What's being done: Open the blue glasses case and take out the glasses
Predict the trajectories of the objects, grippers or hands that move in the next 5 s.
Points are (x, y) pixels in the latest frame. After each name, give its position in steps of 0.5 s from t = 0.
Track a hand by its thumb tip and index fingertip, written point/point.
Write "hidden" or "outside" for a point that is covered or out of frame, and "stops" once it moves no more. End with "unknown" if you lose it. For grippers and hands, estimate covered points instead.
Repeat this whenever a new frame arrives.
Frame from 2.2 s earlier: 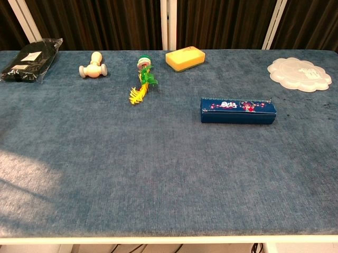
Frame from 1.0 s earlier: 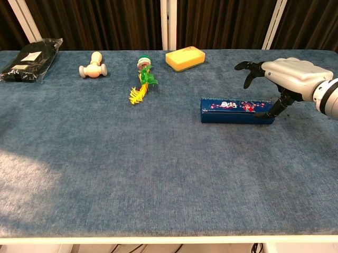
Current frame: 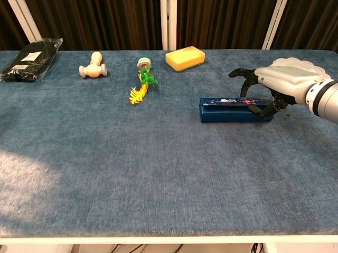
blue glasses case: (236, 110) (236, 105) (234, 100) (234, 101) (233, 104) (222, 105) (202, 114) (204, 119) (208, 115) (210, 109) (213, 102)
thin metal-framed glasses: hidden hidden hidden hidden hidden hidden (220, 117) (223, 116) (225, 110) (223, 102) (222, 94)
five-fingered robot hand: (249, 106)/(242, 100) (245, 91)/(240, 91) (236, 91)/(230, 79) (230, 94)/(224, 81) (221, 99)/(215, 90) (197, 111)/(192, 107) (211, 130)/(202, 124) (231, 146)/(204, 112) (232, 140)/(203, 88) (237, 111)/(217, 78) (243, 75)/(233, 73)

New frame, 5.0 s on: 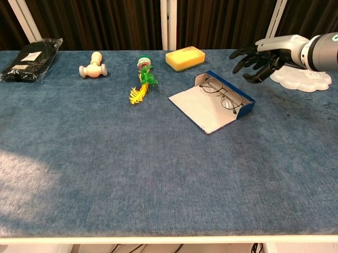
blue glasses case: (213, 102) (211, 104) (216, 117) (216, 118) (216, 118) (216, 118) (217, 115) (217, 110) (216, 106) stops
thin metal-framed glasses: (222, 94) (220, 95) (207, 103) (207, 103) (207, 103) (207, 103) (207, 102) (209, 102) (212, 104) stops
five-fingered robot hand: (243, 75)/(233, 73) (222, 82)/(215, 80) (196, 100)/(190, 94) (214, 86)/(205, 77) (215, 94)/(205, 85) (214, 95)/(205, 89) (213, 93)/(207, 89) (214, 88)/(208, 83) (215, 86)/(209, 73) (215, 86)/(209, 59) (217, 95)/(213, 89)

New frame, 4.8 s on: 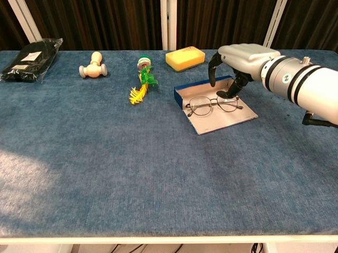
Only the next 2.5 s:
thin metal-framed glasses: (214, 104) (214, 104) (214, 103) (216, 101) (199, 106) (175, 121)
five-fingered robot hand: (217, 93)/(213, 86) (217, 99)/(213, 93) (212, 101)/(209, 96) (215, 99)/(214, 96) (199, 104)/(197, 102) (175, 118)/(172, 116)

